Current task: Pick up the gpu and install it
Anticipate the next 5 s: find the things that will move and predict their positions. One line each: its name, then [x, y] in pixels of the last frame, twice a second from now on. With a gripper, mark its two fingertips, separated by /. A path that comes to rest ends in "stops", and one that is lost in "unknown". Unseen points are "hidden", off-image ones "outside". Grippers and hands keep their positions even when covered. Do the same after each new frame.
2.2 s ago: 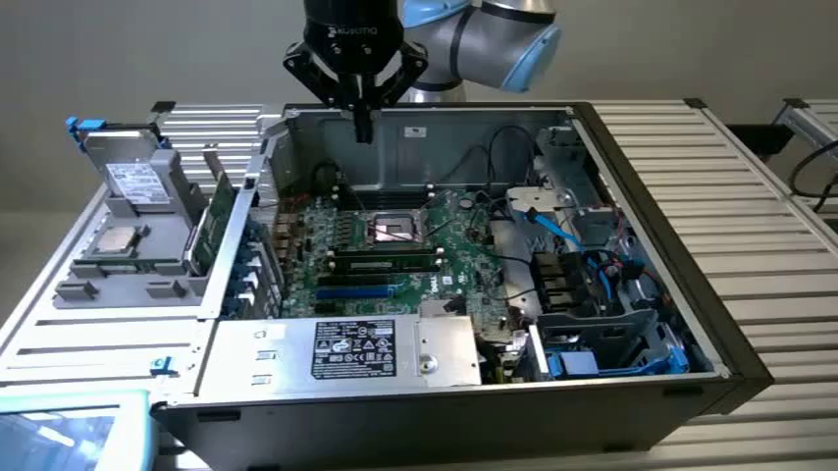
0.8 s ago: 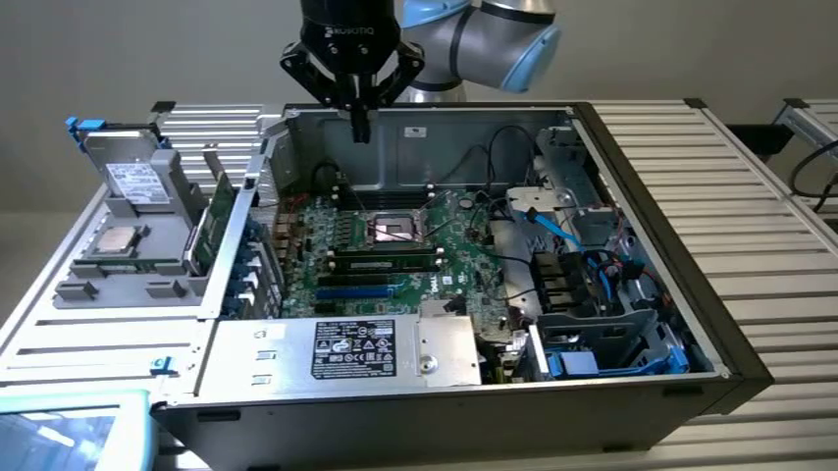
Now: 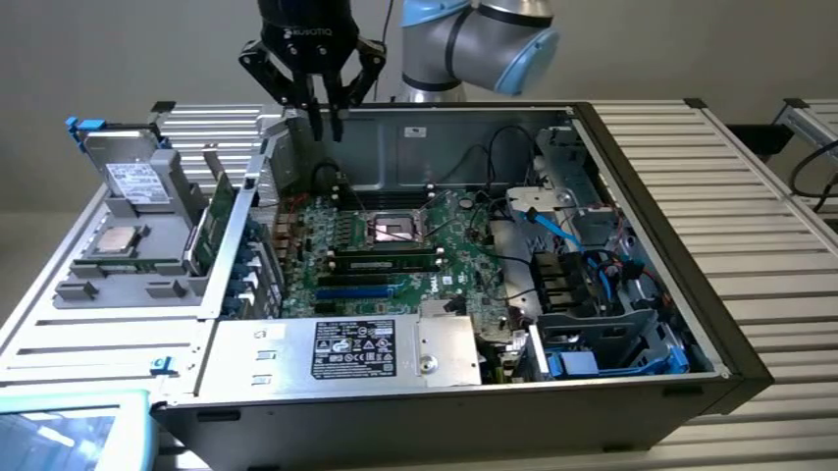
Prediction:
gripper: [335, 134]/[319, 134] [315, 133]/[290, 133] [295, 133]/[271, 133] [276, 134]/[251, 134] [255, 135]/[230, 135] [234, 136]/[209, 136] [213, 137]/[188, 137] [193, 138]/[168, 138] stops

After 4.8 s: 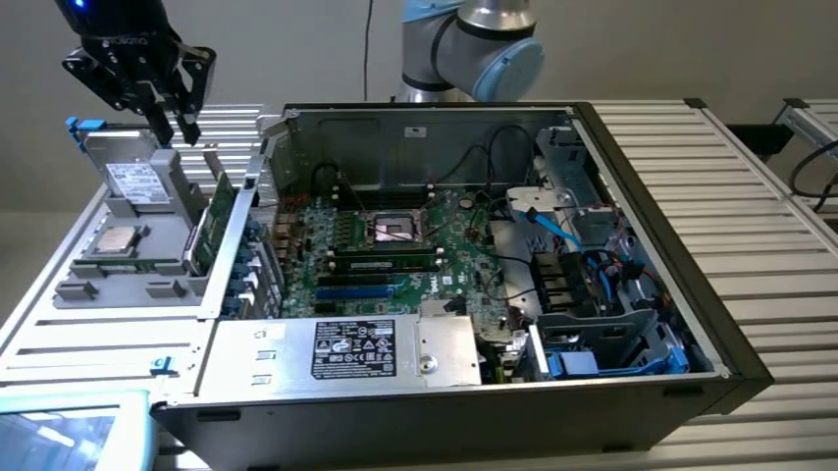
gripper: [192, 138]/[167, 138] [192, 138]/[167, 138] [193, 138]/[168, 138] [193, 138]/[168, 138] [193, 140]/[168, 140] [194, 143]/[169, 142] [195, 146]/[171, 146] [197, 155]/[172, 155] [198, 162]/[174, 162] [193, 169]/[169, 169] [183, 176]/[160, 176]

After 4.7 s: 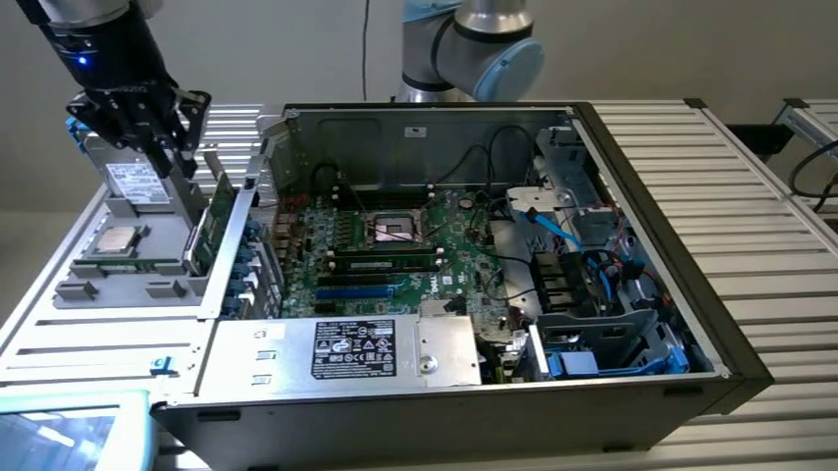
gripper: [189, 172]/[165, 172] [183, 178]/[160, 178] [185, 185]/[162, 185] [186, 196]/[163, 195] [192, 202]/[169, 202] [203, 207]/[175, 207] [212, 212]/[179, 211] [216, 213]/[183, 212] [214, 212]/[182, 211] [211, 213]/[179, 213] [212, 221]/[180, 221]

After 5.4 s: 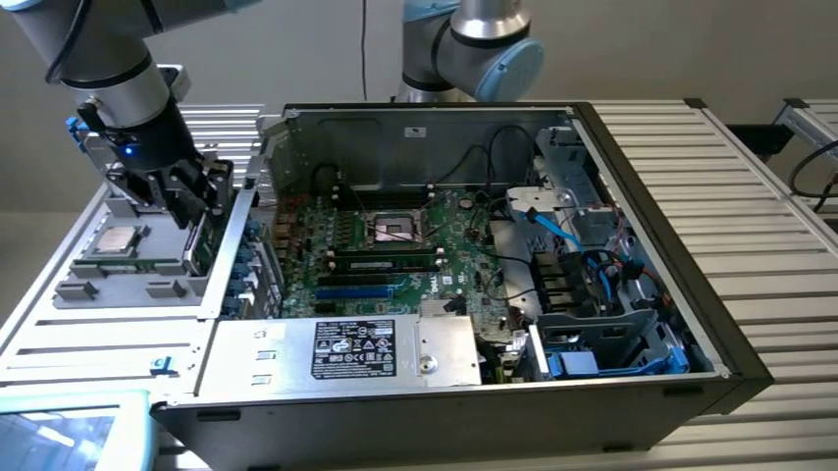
green graphics card: [209, 225] [209, 225] [209, 225] [209, 225] [208, 225] [208, 225] [208, 225] [206, 220] [202, 213] [196, 200] [190, 187]
gripper: [217, 223]/[185, 222] [218, 223]/[186, 223] [219, 225]/[187, 224] [219, 225]/[188, 225] [216, 226]/[191, 225] [211, 226]/[197, 226] [211, 226]/[197, 226] [209, 223]/[196, 222] [204, 210]/[189, 209] [198, 196]/[183, 196] [191, 181]/[176, 181]

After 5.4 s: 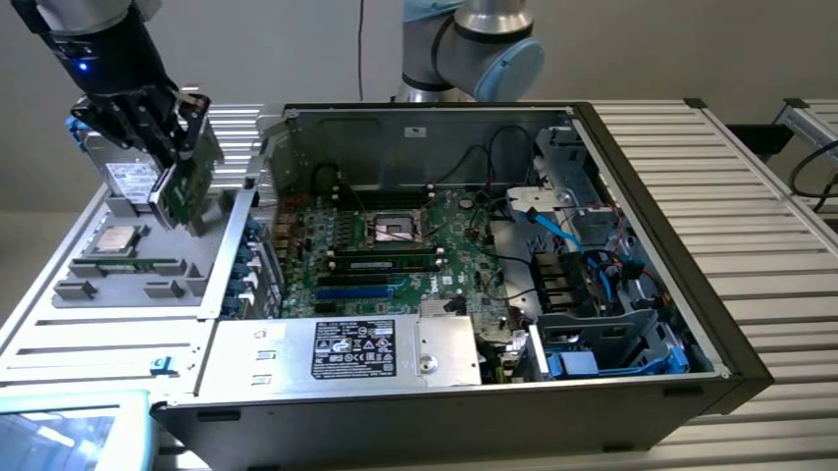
green graphics card: [186, 177] [178, 160] [171, 143] [162, 127] [158, 120] [154, 114] [150, 107] [147, 103] stops
gripper: [186, 169]/[171, 169] [179, 153]/[163, 153] [171, 135]/[154, 135] [163, 117]/[145, 117] [154, 98]/[136, 98] [151, 90]/[133, 90] [151, 90]/[132, 90] [149, 89]/[130, 90] stops

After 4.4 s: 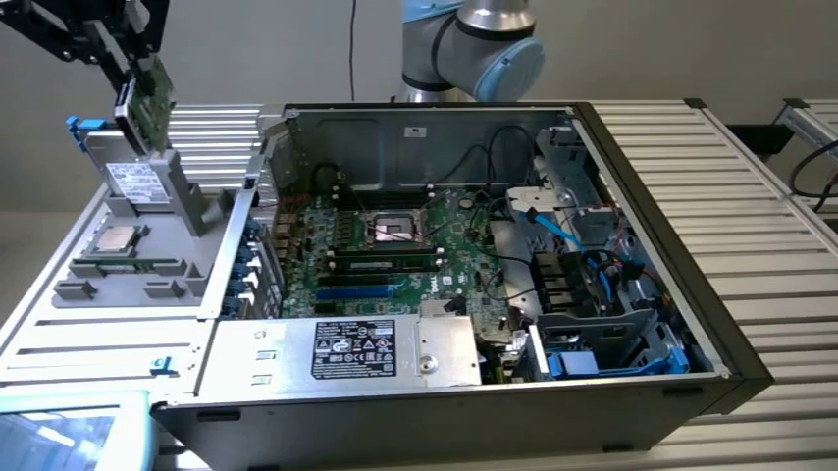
green graphics card: [144, 105] [142, 105] [140, 105] [137, 103] [134, 102] [132, 101] [130, 101] [127, 101] [124, 102] [120, 103] [115, 103]
gripper: [146, 88]/[126, 91] [144, 88]/[125, 91] [143, 88]/[123, 92] [141, 89]/[121, 93] [139, 89]/[120, 95] [137, 89]/[118, 95] [135, 90]/[116, 97] [133, 91]/[115, 98] [131, 92]/[114, 100] stops

